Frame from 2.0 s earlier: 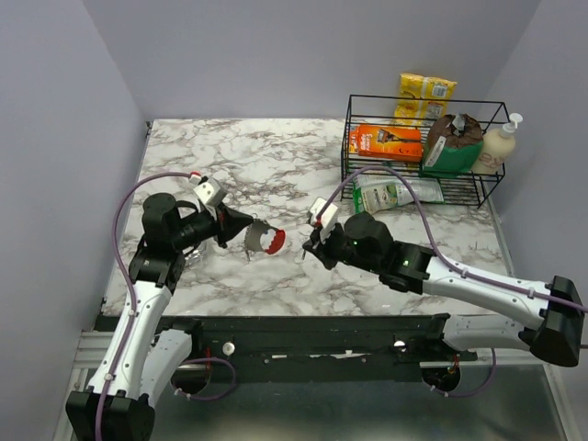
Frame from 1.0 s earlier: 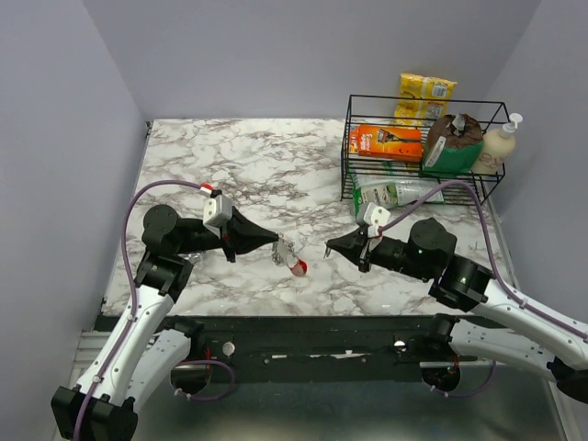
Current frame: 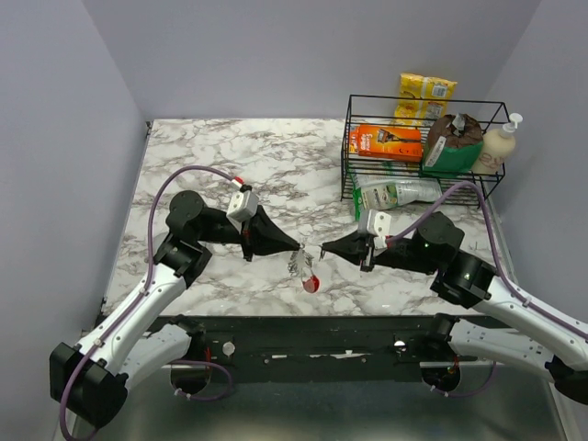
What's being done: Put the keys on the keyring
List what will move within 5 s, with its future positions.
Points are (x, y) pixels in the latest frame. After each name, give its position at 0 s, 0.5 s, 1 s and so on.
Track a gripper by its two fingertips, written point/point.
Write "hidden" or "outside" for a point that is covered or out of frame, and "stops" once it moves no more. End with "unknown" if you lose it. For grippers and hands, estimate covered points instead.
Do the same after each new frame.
small key with black head: (322, 254) (316, 249) (312, 250) (310, 252) (309, 253) (308, 251) (307, 250) (306, 249) (305, 247) (305, 245) (307, 236)
robot's right gripper: (322, 245)/(322, 245) (315, 240)/(315, 240) (311, 245)/(311, 245) (309, 247)/(309, 247) (307, 249)/(307, 249) (306, 247)/(306, 247) (306, 244)/(306, 244) (303, 242)/(303, 242) (300, 240)/(300, 240) (297, 240)/(298, 231) (295, 239)/(302, 210)

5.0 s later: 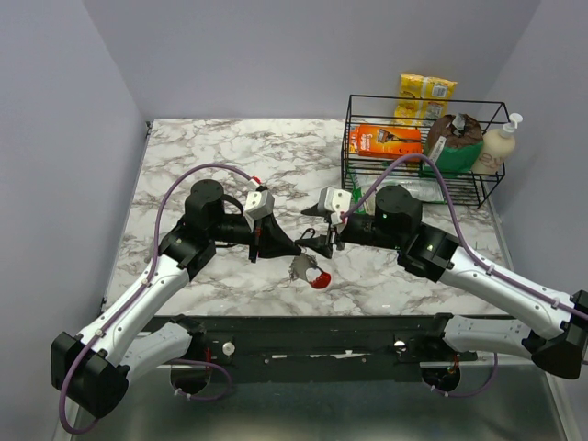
metal keyring holder with red grip: (311, 271) (310, 273) (310, 275) (315, 280) (318, 282) (319, 282) (320, 280) (321, 277) (320, 278) (313, 282) (301, 289)
small key with black head: (307, 236) (309, 238) (311, 261) (313, 267) (316, 269) (318, 270) (321, 268) (324, 267) (324, 268) (317, 273) (307, 284)
robot's left gripper: (302, 252)/(302, 252) (302, 253)/(302, 253) (303, 255)/(303, 255) (306, 262)/(306, 262) (309, 265)/(309, 265) (312, 265)/(312, 265) (314, 262)/(314, 262) (314, 255)/(314, 255) (314, 253)/(314, 253) (307, 258)/(307, 258) (299, 268)/(299, 268)
robot's right gripper: (295, 239)/(301, 211) (299, 241)/(307, 203) (305, 245)/(312, 206) (300, 249)/(304, 209) (304, 251)/(305, 211) (307, 251)/(306, 210) (307, 247)/(306, 206) (309, 229)/(320, 189) (311, 226)/(325, 188) (324, 242)/(338, 204) (328, 278)/(325, 239)

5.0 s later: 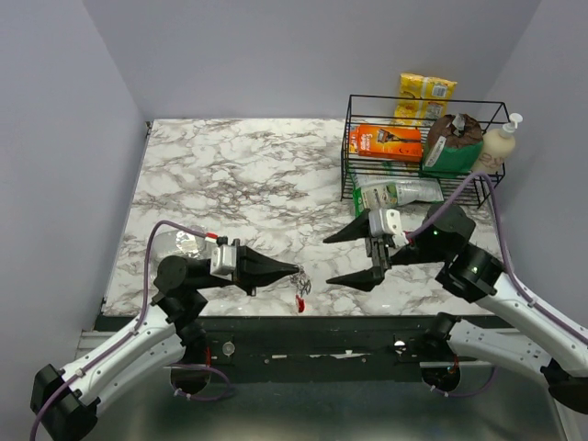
metal keyring holder with red grip: (300, 289) (301, 285) (303, 277) (299, 276) (297, 275) (302, 275) stops
small key with black head: (306, 285) (308, 281) (310, 274) stops
robot's left gripper: (299, 268)/(299, 268) (301, 264)/(301, 264) (301, 257)/(301, 257) stops
robot's right gripper: (326, 279)/(323, 242) (316, 276)/(312, 259) (313, 274)/(311, 260) (309, 273)/(308, 261) (308, 266)/(308, 266) (311, 262)/(311, 262) (311, 267)/(312, 259) (314, 269)/(315, 255) (311, 271)/(311, 264) (310, 267)/(310, 267) (312, 263)/(312, 263)

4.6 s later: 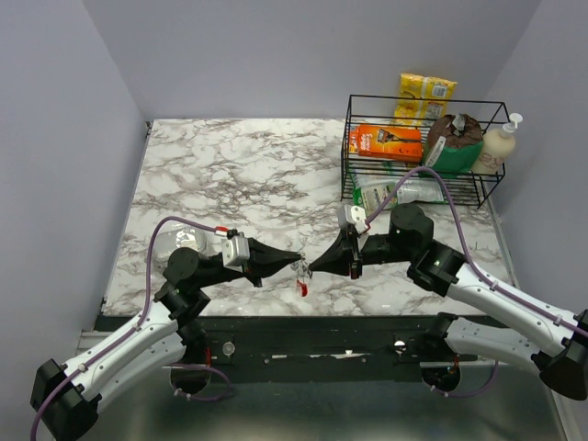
metal keyring holder with red grip: (300, 276) (301, 277) (301, 279) (299, 277) (301, 270) (302, 263) (297, 260) (294, 258) (299, 255) (304, 247) (312, 236)
small key with black head: (308, 271) (308, 273) (308, 275) (307, 274) (306, 265) (306, 257) (306, 257) (308, 256) (312, 253) (317, 245) (323, 233)
robot's left gripper: (301, 255)/(301, 255) (301, 257)/(301, 257) (300, 260)/(300, 260) (300, 259)/(300, 259) (302, 249)/(302, 249) (300, 242)/(300, 242) (299, 242)/(299, 242) (295, 242)/(295, 242) (284, 228)/(295, 245) (290, 207)/(308, 228) (307, 213)/(320, 224)
robot's right gripper: (310, 267)/(310, 267) (312, 263)/(312, 263) (311, 260)/(311, 260) (315, 269)/(315, 248) (308, 263)/(311, 247) (302, 258)/(308, 241) (302, 252)/(302, 251) (304, 247)/(304, 246) (307, 246)/(307, 245) (314, 233)/(314, 232) (318, 224)/(318, 223)

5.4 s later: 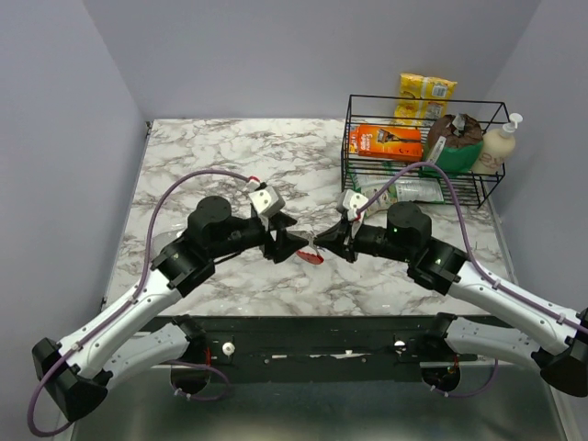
metal keyring holder with red grip: (307, 247) (306, 265) (306, 266) (314, 273) (303, 276) (305, 278) (304, 280) (303, 275) stops
small key with black head: (318, 246) (317, 261) (318, 263) (326, 276) (312, 270) (309, 271) (308, 277) (307, 266) (309, 264) stops
robot's left gripper: (298, 222)/(310, 241) (306, 233)/(309, 249) (311, 246)/(312, 254) (312, 253)/(312, 253) (304, 258)/(304, 258) stops
robot's right gripper: (314, 240)/(314, 239) (312, 255)/(313, 254) (312, 257)/(312, 255) (311, 266)/(316, 240) (321, 256)/(334, 221) (316, 266)/(319, 246) (313, 268)/(314, 251) (308, 268)/(308, 257) (308, 262)/(308, 262) stops

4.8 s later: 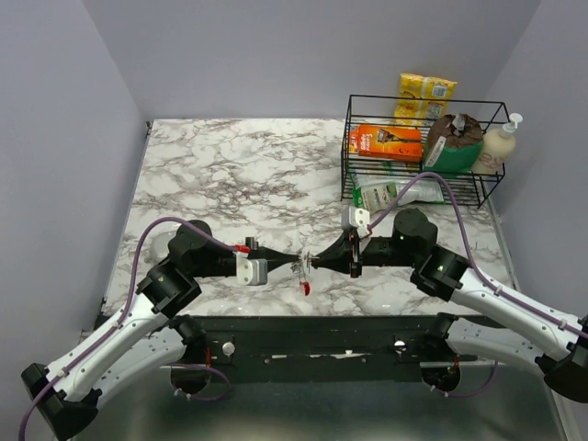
metal keyring holder with red grip: (302, 275) (302, 273) (300, 272) (300, 273) (299, 270) (299, 261) (300, 255) (300, 255) (310, 248) (338, 233) (358, 240)
small key with black head: (311, 262) (309, 261) (305, 265) (305, 273) (304, 272) (302, 259) (300, 252) (298, 253) (305, 247) (324, 232) hidden
robot's left gripper: (299, 258)/(299, 258) (301, 257)/(301, 257) (303, 257)/(303, 257) (302, 253)/(302, 253) (301, 245)/(301, 245) (298, 239)/(298, 239) (298, 238)/(298, 238) (299, 238)/(299, 238) (309, 231)/(309, 231) (339, 211)/(339, 211) (349, 234)/(349, 234)
robot's right gripper: (311, 261)/(311, 261) (311, 260)/(311, 260) (308, 261)/(308, 261) (309, 260)/(309, 260) (306, 264)/(308, 254) (310, 266)/(321, 234) (310, 262)/(323, 230) (311, 258)/(325, 228) (319, 245)/(339, 218) (340, 231)/(366, 209) (347, 229)/(375, 210)

